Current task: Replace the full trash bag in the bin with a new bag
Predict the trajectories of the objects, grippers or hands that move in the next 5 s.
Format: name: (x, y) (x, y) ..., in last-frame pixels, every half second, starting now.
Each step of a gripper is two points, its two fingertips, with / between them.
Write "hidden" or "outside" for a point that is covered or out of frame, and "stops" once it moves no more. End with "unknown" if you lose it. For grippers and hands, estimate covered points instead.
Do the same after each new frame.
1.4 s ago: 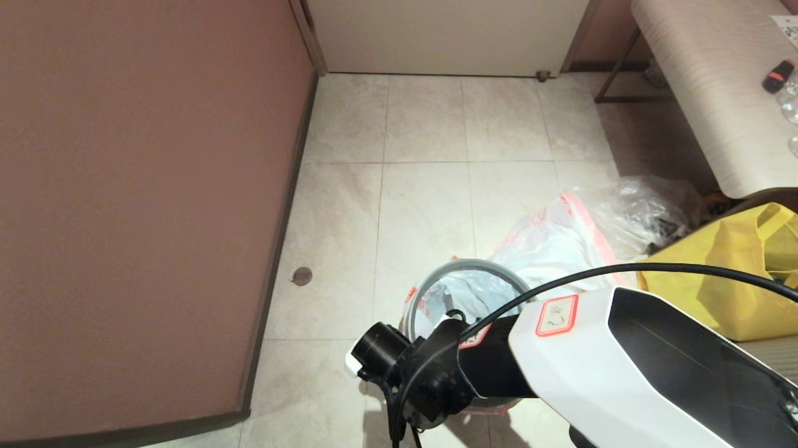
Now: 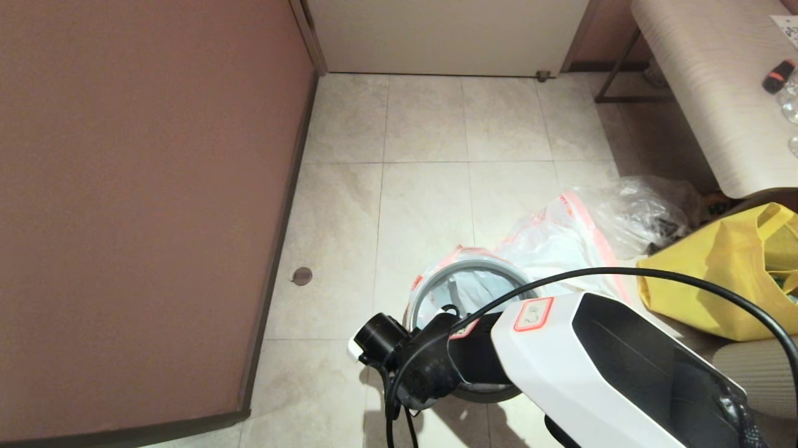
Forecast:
robot's right gripper: (429, 370)/(432, 366) (440, 360)/(444, 356) (438, 361)/(442, 357) (433, 365)/(436, 361) (430, 359)/(434, 355) (429, 362)/(434, 356) (424, 366)/(453, 340) (471, 308)/(486, 302) (515, 274)/(515, 274) (527, 290)/(528, 290) (518, 292)/(519, 291)

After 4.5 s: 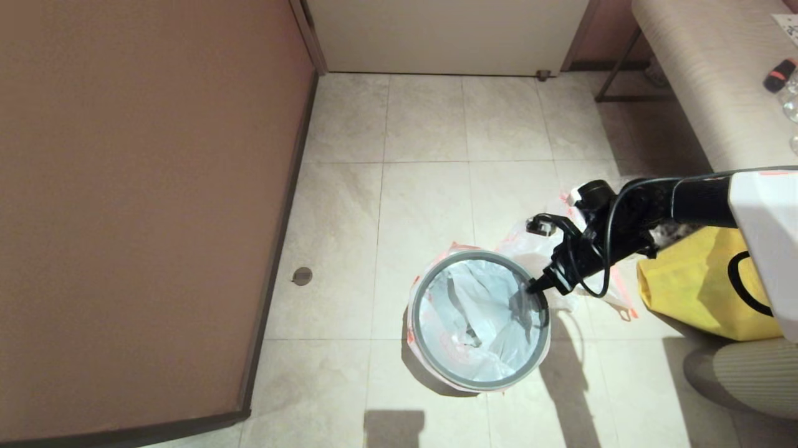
robot's right gripper: (528, 290)/(528, 289) (518, 292)/(519, 291) (516, 297)/(516, 297) (525, 290)/(525, 290) (601, 326)/(602, 326) (778, 372)/(779, 371) outside outside outside outside outside

